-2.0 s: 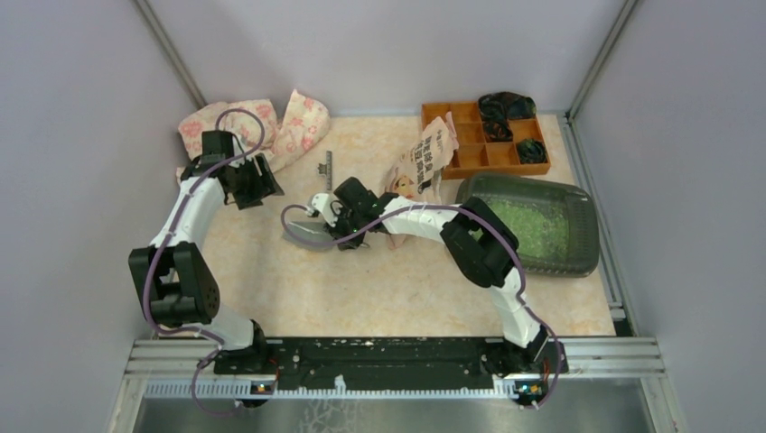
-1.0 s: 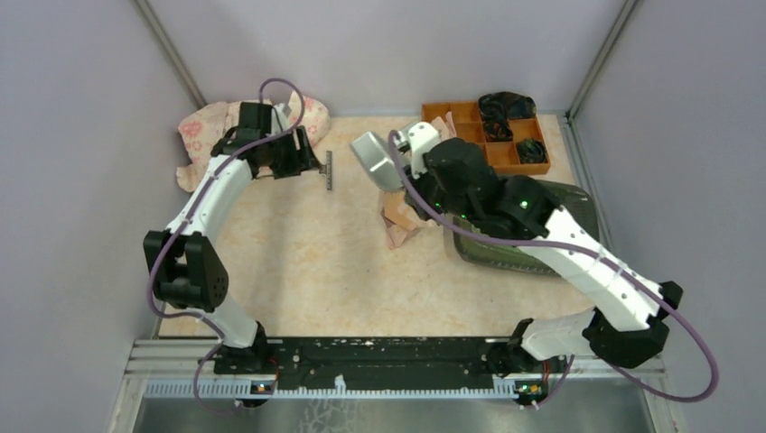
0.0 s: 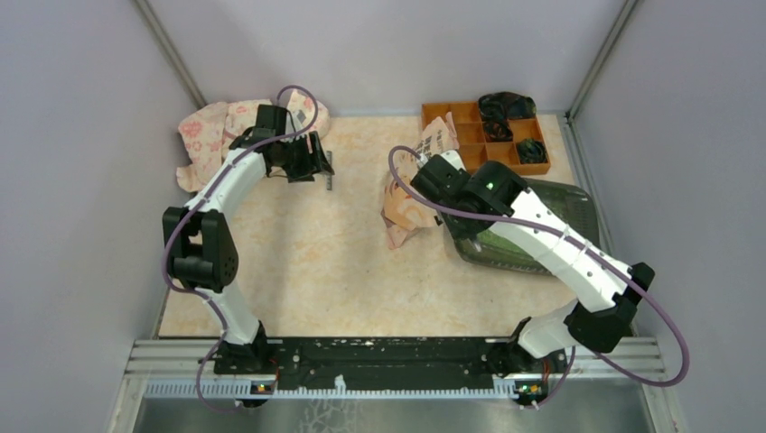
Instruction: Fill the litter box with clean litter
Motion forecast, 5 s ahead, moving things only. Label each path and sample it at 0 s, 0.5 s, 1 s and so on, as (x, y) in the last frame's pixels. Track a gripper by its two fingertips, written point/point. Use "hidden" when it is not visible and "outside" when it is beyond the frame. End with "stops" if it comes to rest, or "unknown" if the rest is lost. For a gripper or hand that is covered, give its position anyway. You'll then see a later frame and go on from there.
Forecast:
grey metal scoop: hidden hidden hidden hidden (419, 186) (412, 193) (405, 202) stops
pink paper litter bag: (418, 182) (418, 182) (418, 182) (418, 182) (418, 182) (417, 181) (417, 179) (410, 177) (404, 176) (399, 175) (397, 174)
robot's left gripper: (316, 178)/(334, 172) (316, 178)/(334, 172) (315, 181)/(333, 175) (315, 181)/(333, 175) (315, 181)/(333, 175) (350, 167)/(369, 163) (366, 178)/(377, 175) (368, 178)/(378, 175) (367, 183)/(377, 180) stops
robot's right gripper: (466, 228)/(472, 226) (469, 226)/(474, 223) (458, 226)/(462, 223) (451, 224)/(456, 220) (448, 222)/(452, 218) (477, 209)/(483, 207) (467, 227)/(472, 223) (453, 228)/(458, 224) (444, 229)/(449, 225) (435, 233)/(439, 228) (424, 225)/(427, 220)

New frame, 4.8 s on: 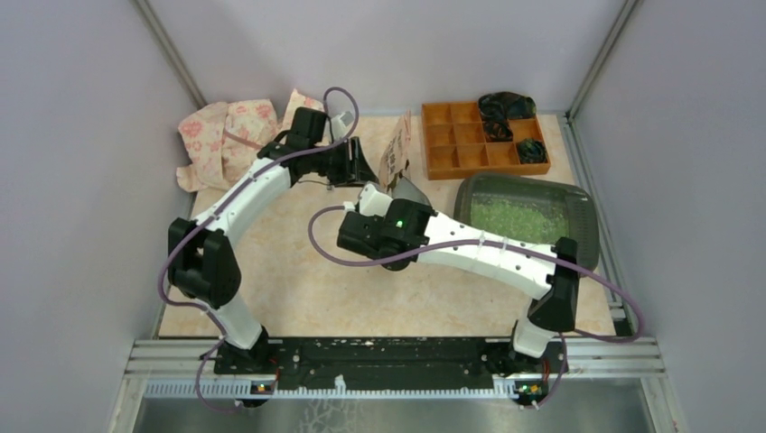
grey metal scoop: (407, 201) (410, 195) (413, 189) (421, 163) (436, 142) (490, 149) (494, 204) (496, 234) stops
grey-brown litter box rim: (527, 224) (527, 224) (527, 224) (527, 224) (527, 224) (527, 224) (525, 232) (522, 247) stops
robot's left gripper: (368, 184)/(378, 182) (369, 181)/(380, 178) (369, 180)/(380, 178) (367, 178)/(379, 175) (388, 165)/(402, 164) (428, 182)/(428, 182) (418, 176)/(418, 176) (408, 172)/(408, 172) (400, 171)/(401, 171) (395, 169)/(396, 169) (395, 168)/(407, 168)
robot's right gripper: (429, 228)/(432, 223) (426, 223)/(429, 218) (443, 214)/(446, 209) (417, 194)/(422, 190) (469, 165)/(475, 163) (510, 174)/(516, 173) (501, 169)/(502, 169) (469, 176)/(480, 173) (420, 174)/(428, 172) stops

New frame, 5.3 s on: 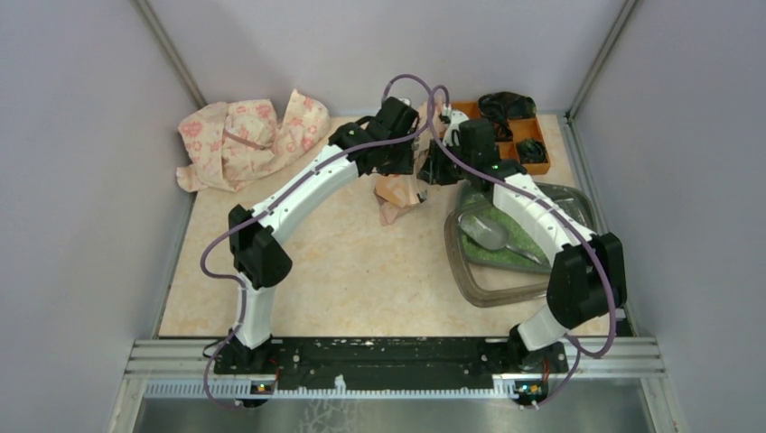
pink paper litter bag: (407, 166) (406, 165) (407, 164) (408, 164) (409, 164) (407, 165) (402, 165) (374, 170) (346, 176) (353, 182) (354, 182)
robot's left gripper: (397, 168)/(410, 168) (399, 168)/(411, 168) (401, 168)/(416, 168) (399, 165)/(418, 164) (405, 170)/(425, 166) (408, 168)/(409, 167) (385, 162)/(385, 162) (353, 145)/(353, 145) (333, 170)/(333, 170) (343, 180)/(343, 180) (342, 176)/(342, 176)
robot's right gripper: (420, 174)/(427, 174) (415, 175)/(422, 175) (423, 168)/(423, 168) (431, 164)/(432, 164) (427, 167)/(428, 167) (425, 168)/(426, 168) (428, 165)/(428, 165) (407, 144)/(408, 143) (402, 150)/(402, 149) (391, 207)/(400, 204) (339, 234)/(345, 236)

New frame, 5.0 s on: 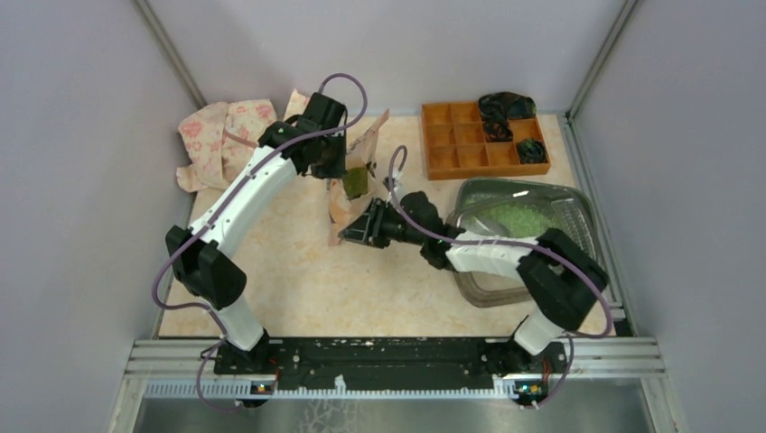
robot's left gripper: (342, 176)/(342, 176) (336, 185)/(336, 185) (329, 205)/(329, 205) (327, 213)/(327, 213) (328, 206)/(328, 206) (330, 203)/(330, 203) (332, 202)/(332, 202) (330, 201)/(330, 201) (328, 197)/(328, 197) (329, 202)/(329, 202) (333, 220)/(333, 220)
robot's right gripper: (340, 233)/(346, 235) (331, 234)/(335, 240) (354, 213)/(360, 219) (364, 199)/(371, 202) (342, 197)/(357, 192) (353, 205)/(368, 199) (346, 194)/(361, 189) (345, 189)/(351, 188) (367, 180)/(368, 180) (371, 182)/(372, 182) (371, 198)/(372, 197)

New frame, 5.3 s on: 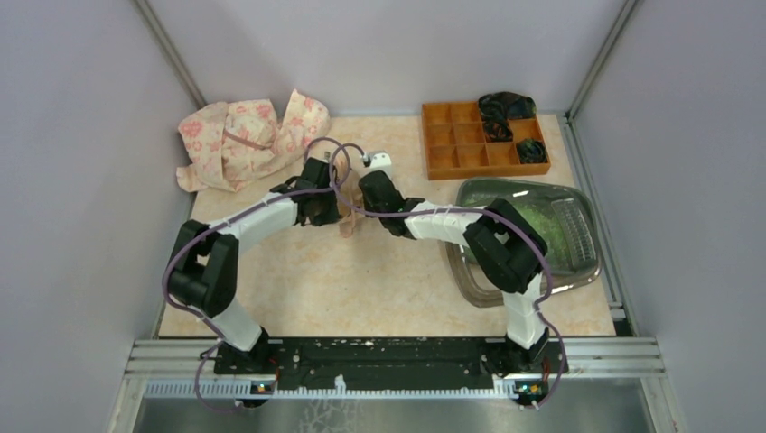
robot's left gripper: (335, 220)/(335, 220) (331, 209)/(337, 208) (328, 209)/(340, 207) (331, 193)/(347, 191) stops
robot's right gripper: (371, 199)/(372, 198) (373, 184)/(384, 181) (425, 190)/(459, 185) (475, 231)/(507, 236) (494, 243)/(520, 250) (493, 233)/(525, 230) (495, 238)/(523, 229) (493, 244)/(519, 235) (500, 246)/(518, 239) (508, 244)/(513, 242) (523, 226)/(523, 226)

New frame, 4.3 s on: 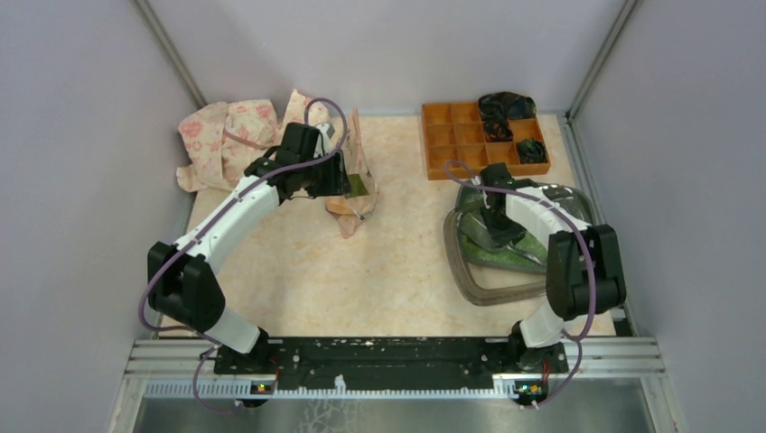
grey metal scoop: (494, 236) (495, 241) (498, 233) (500, 224) (495, 214) (425, 209) (388, 260) (383, 266) stops
robot's left gripper: (336, 191)/(351, 190) (336, 191)/(351, 190) (337, 192)/(353, 191) (338, 190)/(355, 189) (338, 189)/(355, 188) (335, 184)/(352, 183) (327, 183)/(345, 181) (325, 184)/(343, 182) (323, 177)/(342, 176) stops
robot's right gripper: (504, 246)/(514, 243) (514, 238)/(515, 238) (526, 211)/(527, 211) (526, 205)/(526, 205) (533, 193)/(534, 192) (450, 195)/(450, 195) (397, 250)/(397, 250) (391, 245)/(403, 236) (450, 234)/(467, 231) (453, 251)/(469, 250) (457, 252)/(460, 251)

